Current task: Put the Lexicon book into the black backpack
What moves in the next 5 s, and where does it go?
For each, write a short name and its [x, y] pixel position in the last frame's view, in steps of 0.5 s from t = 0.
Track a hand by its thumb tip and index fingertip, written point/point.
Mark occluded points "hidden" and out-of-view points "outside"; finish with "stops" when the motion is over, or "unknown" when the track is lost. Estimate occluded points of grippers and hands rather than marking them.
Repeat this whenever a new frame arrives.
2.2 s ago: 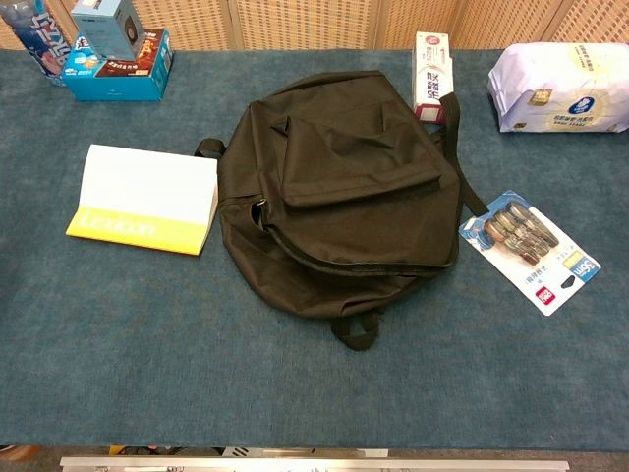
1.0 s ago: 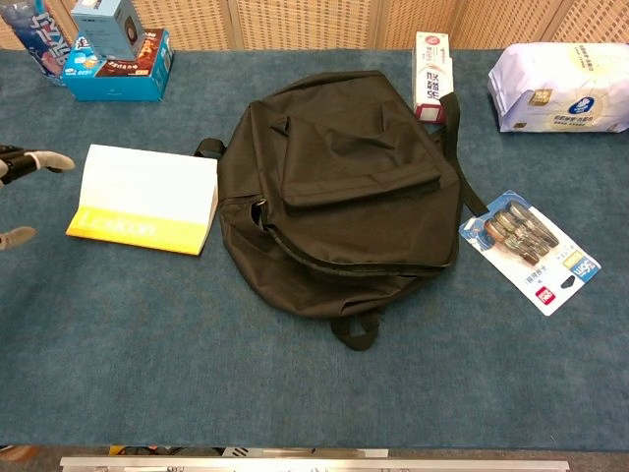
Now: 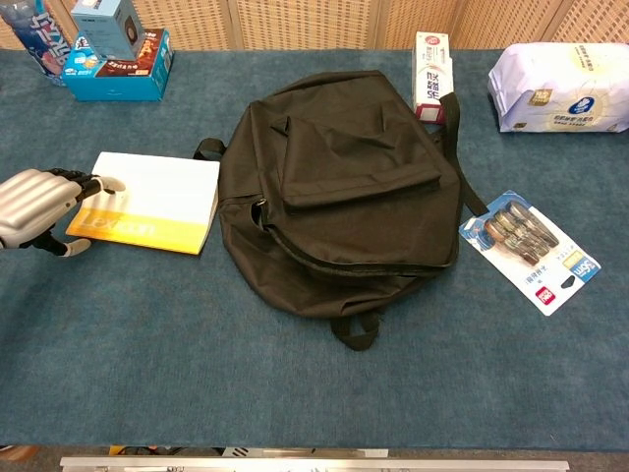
white and yellow Lexicon book: [147, 202] [149, 204] [154, 199] [167, 186] [165, 177] [151, 172] [138, 170] [120, 134] [99, 132] [82, 134] [75, 134]
left robot hand: [88, 243]/[124, 187] [95, 242]/[129, 187] [103, 234]/[136, 182] [119, 209]/[138, 184] [118, 188]/[128, 177] [97, 172]/[103, 161] [81, 152]/[86, 143] [48, 118]/[52, 106] [21, 116]/[24, 104] [0, 118]/[3, 106] outside
right robot hand: outside outside outside outside outside outside outside outside [527, 218]/[494, 130] [418, 274]/[363, 197] [383, 267]/[334, 208]

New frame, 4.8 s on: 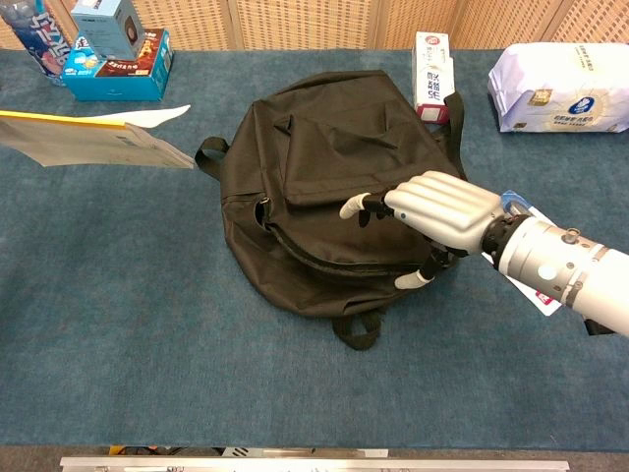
white and yellow Lexicon book: [79, 136] [70, 132] [67, 128] [64, 136] [66, 132] [76, 143] [124, 157] [165, 158] [188, 157] [188, 148] [209, 164]
black backpack: [340, 198] [340, 198] [338, 197] [337, 196] [319, 194] [303, 187] [281, 172] [264, 164] [255, 160] [242, 151] [241, 151]
left robot hand: outside outside outside outside outside outside [43, 131]/[49, 120] [90, 128]/[96, 117] [131, 132]/[137, 120] [136, 136]/[142, 123] [163, 156]/[170, 144]
right robot hand: [397, 283]/[342, 214] [362, 244]/[322, 200] [337, 188]/[316, 176] [325, 155]/[310, 147] [268, 97]/[254, 84] [254, 58]/[245, 44] [231, 31]/[224, 17] [210, 23]/[205, 9] [194, 16]/[189, 3] [184, 6]/[179, 0] [185, 10]/[180, 0]

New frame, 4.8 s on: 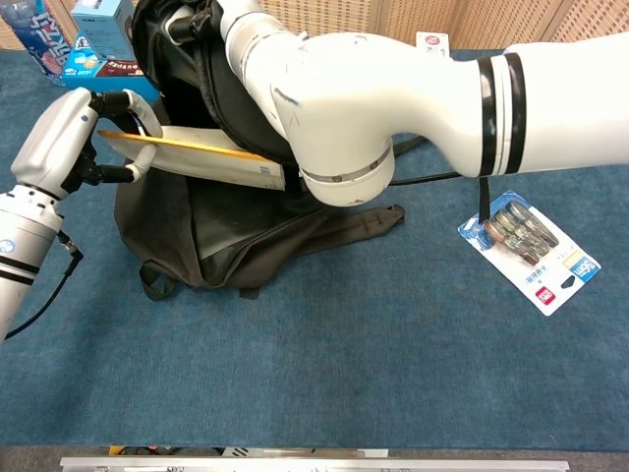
white and yellow Lexicon book: [200, 155] [222, 177] [214, 175] [214, 177] [209, 169] [218, 158] [239, 164] [247, 168] [247, 171] [242, 181] [238, 192]
black backpack: [240, 151] [243, 149] [242, 149] [242, 149] [242, 149] [241, 151] [240, 151] [239, 151] [239, 152] [238, 157] [235, 165]
left robot hand: [151, 148]/[158, 136] [181, 167]/[188, 157] [161, 180]/[161, 88] [158, 182]/[162, 98] [151, 187]/[154, 154] [165, 186]/[166, 173] [188, 196]/[190, 183] [198, 202]/[204, 185] [203, 211]/[207, 142] [179, 227]/[181, 124] [126, 218]/[120, 112]
right robot hand: [184, 9]/[179, 0] [188, 12]/[182, 0] [193, 10]/[187, 0] [195, 12]/[189, 0] [199, 13]/[192, 1] [198, 14]/[192, 1] [196, 13]/[190, 0] [195, 13]/[190, 1] [194, 18]/[190, 5] [198, 29]/[198, 14] [193, 35]/[195, 20]

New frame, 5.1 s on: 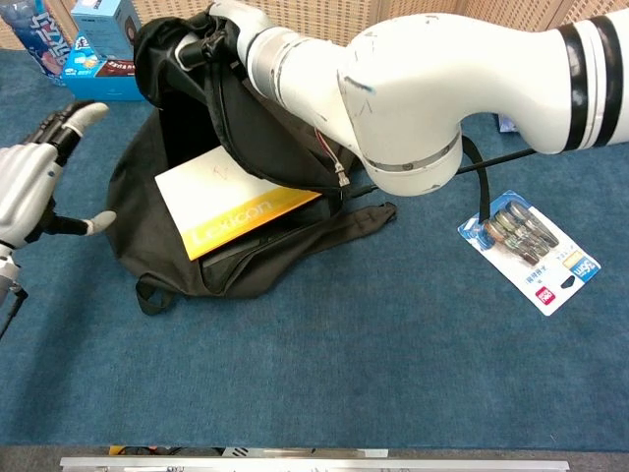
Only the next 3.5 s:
black backpack: [234, 166] [231, 182] [229, 178] [228, 185] [233, 189] stops
left robot hand: [114, 215]/[106, 108] [46, 196]/[14, 82] [36, 189]/[2, 73] [35, 188]/[2, 72] [35, 186]/[0, 70] [21, 177]/[0, 65] outside outside
right robot hand: [192, 36]/[194, 22] [138, 131]/[160, 66] [148, 105]/[172, 32] [164, 164]/[166, 84] [195, 167]/[186, 102] [312, 125]/[289, 40] [471, 78]/[451, 20] outside

